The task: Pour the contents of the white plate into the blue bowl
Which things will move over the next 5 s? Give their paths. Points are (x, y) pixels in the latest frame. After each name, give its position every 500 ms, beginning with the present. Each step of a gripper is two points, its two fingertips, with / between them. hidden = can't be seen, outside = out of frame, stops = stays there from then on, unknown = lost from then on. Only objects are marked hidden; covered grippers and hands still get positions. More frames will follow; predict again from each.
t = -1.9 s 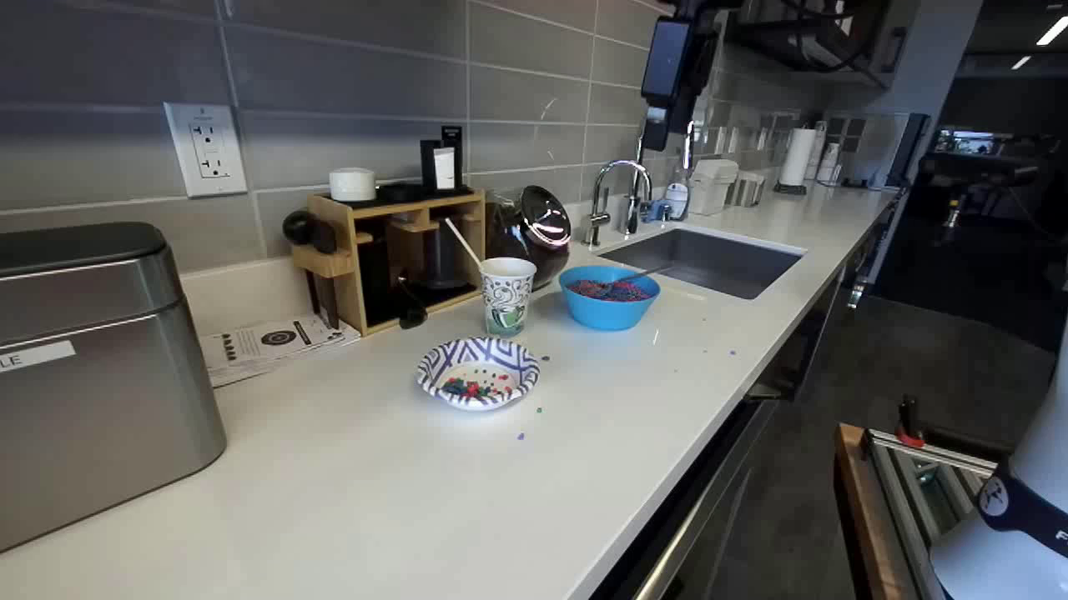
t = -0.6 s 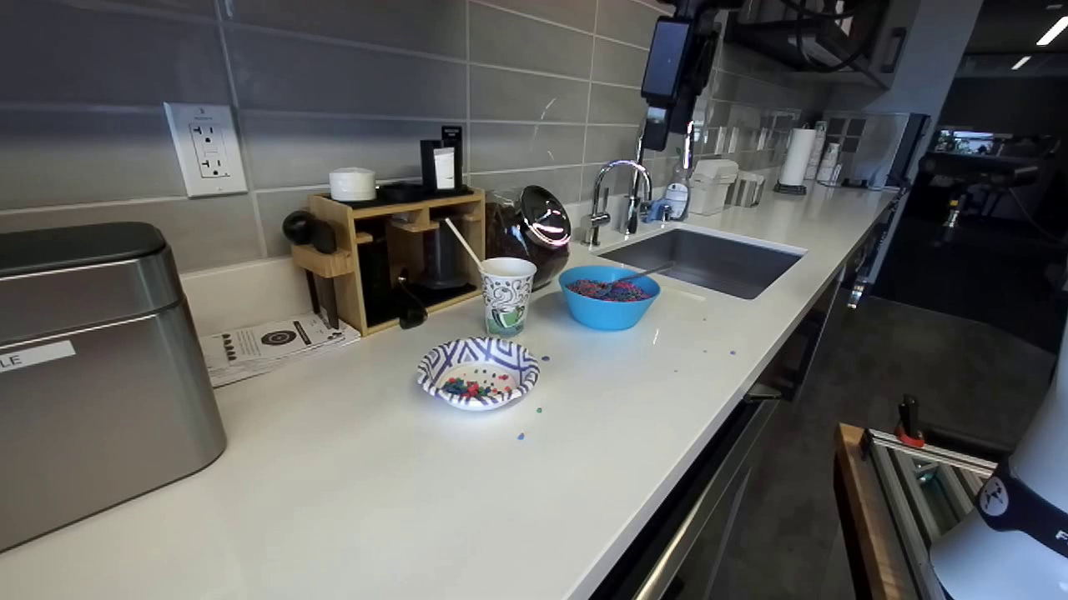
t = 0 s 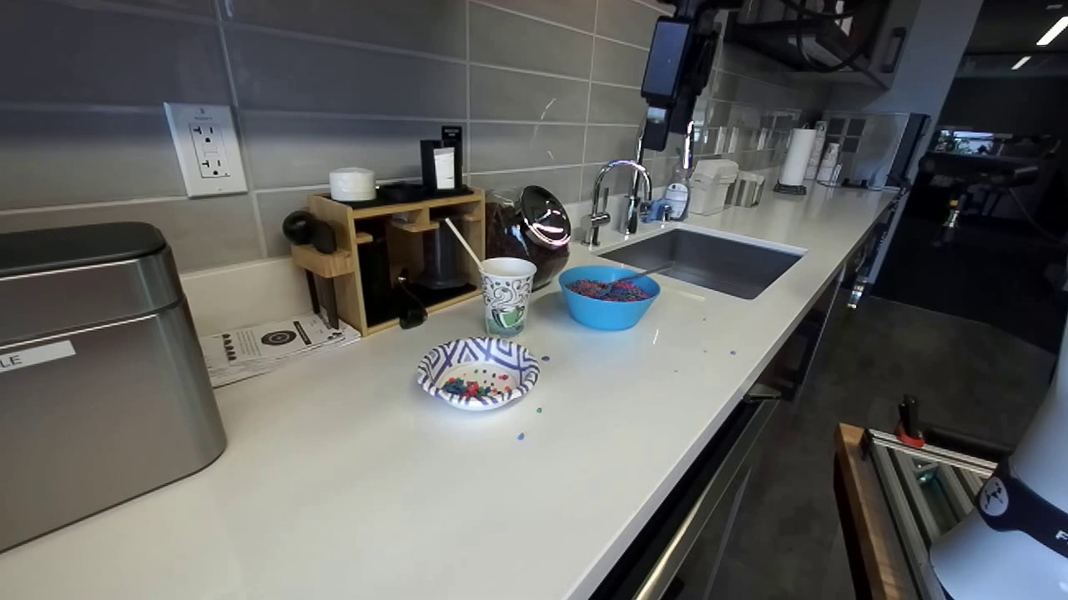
gripper: (676, 132)/(654, 148) (676, 132)/(654, 148) (676, 132)/(654, 148) (676, 132)/(654, 148) (675, 132)/(653, 148) (651, 153)/(617, 163) (635, 195)/(604, 208) (625, 217)/(593, 231) (620, 232)/(583, 246) (594, 299)/(546, 304) (573, 340)/(522, 341)

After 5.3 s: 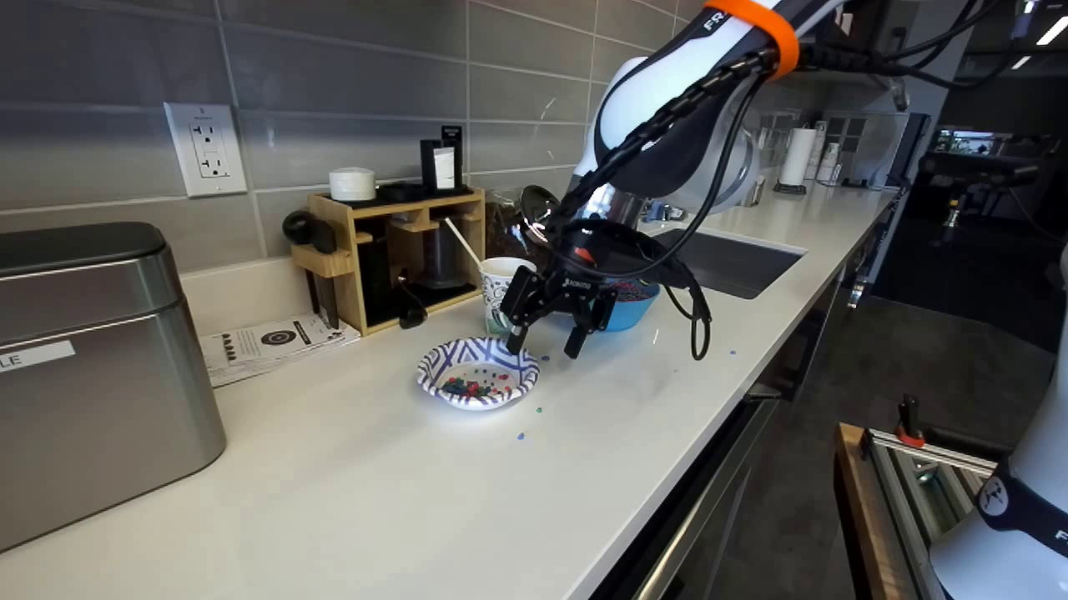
white patterned paper plate: (477, 373) (477, 373) (477, 373) (476, 374) (472, 375) (469, 373) (467, 364) (515, 328) (570, 288) (621, 250) (624, 243)
gripper: (568, 355)/(515, 353) (567, 362)/(514, 360) (557, 361)/(505, 357) (534, 378)/(505, 376) (524, 380)/(509, 379) (512, 376)/(511, 376) (511, 368)/(509, 368) (547, 346)/(546, 346) (613, 297)/(611, 296) (657, 264)/(656, 263) (659, 259)/(658, 259)

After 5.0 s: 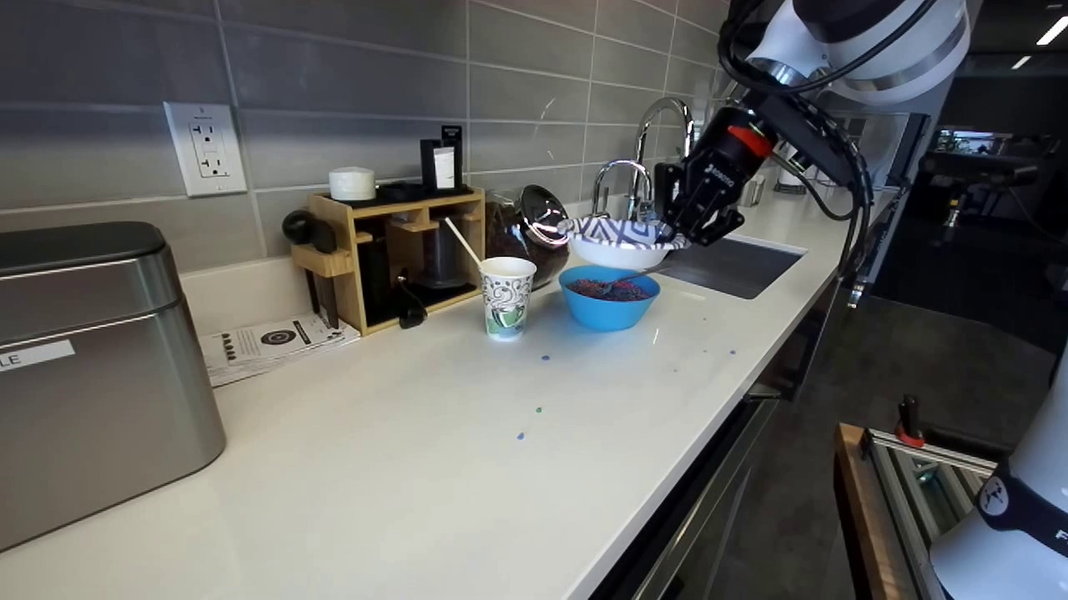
white patterned paper plate: (624, 243) (616, 225) (626, 210) (633, 199) (633, 196) (631, 199) (629, 201) (629, 203) (626, 197) (623, 190) (624, 183)
gripper: (659, 259)/(658, 259) (650, 240)/(649, 240) (658, 225)/(657, 225) (660, 209)/(659, 208) (665, 207)/(664, 207) (663, 209)/(662, 209) (659, 207)/(658, 207) (661, 207)/(659, 207) (657, 197)/(656, 197) (654, 187)/(653, 187) (658, 178)/(656, 178)

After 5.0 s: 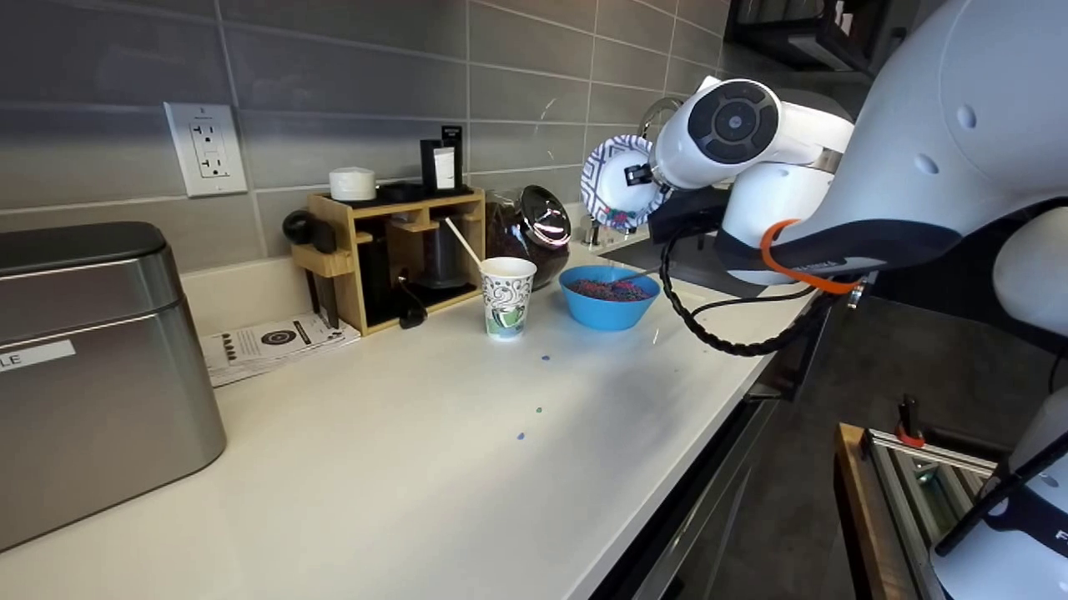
white patterned paper plate: (624, 183) (621, 182) (635, 182) (653, 182) (671, 182) (669, 189) (658, 198) (636, 214) (607, 242) (549, 279) (491, 317)
small colorful beads: (621, 222) (617, 277) (615, 289) stops
gripper: (658, 178)/(656, 178) (656, 175)/(654, 175) (650, 173)/(649, 174) (679, 176)/(677, 176) (706, 180)/(705, 180) (708, 194)/(707, 194) (695, 204)/(694, 204) (669, 225)/(668, 225) (658, 256)/(657, 255) (620, 300)/(618, 299) (535, 347)/(534, 346)

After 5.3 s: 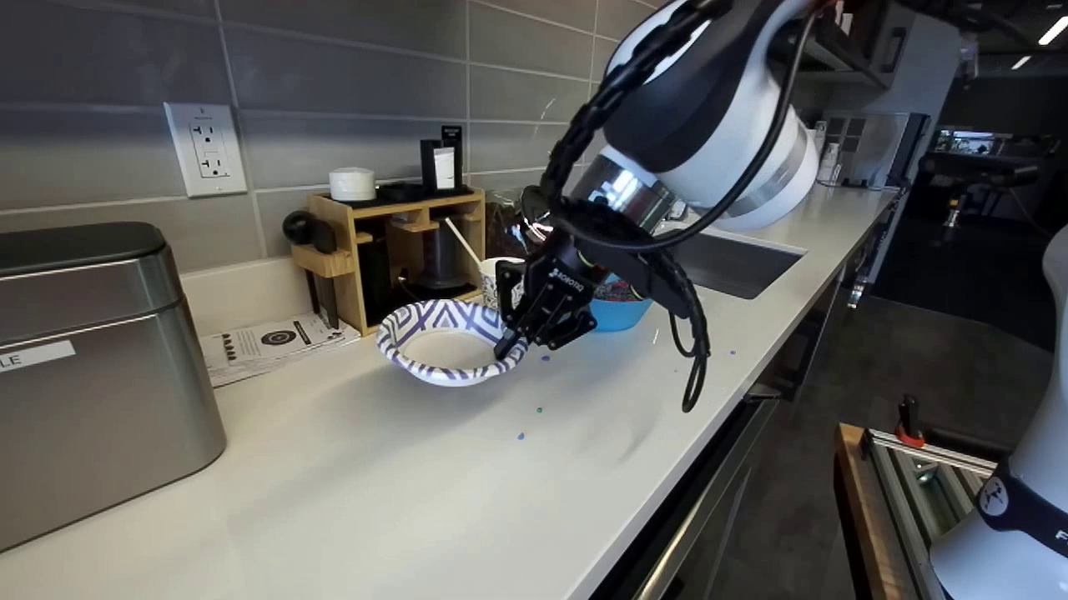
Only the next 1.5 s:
white patterned paper plate: (452, 342) (433, 356) (432, 368) (432, 372)
gripper: (504, 359)/(502, 358) (478, 370)/(476, 369) (478, 381)/(477, 381) (499, 373)/(472, 366)

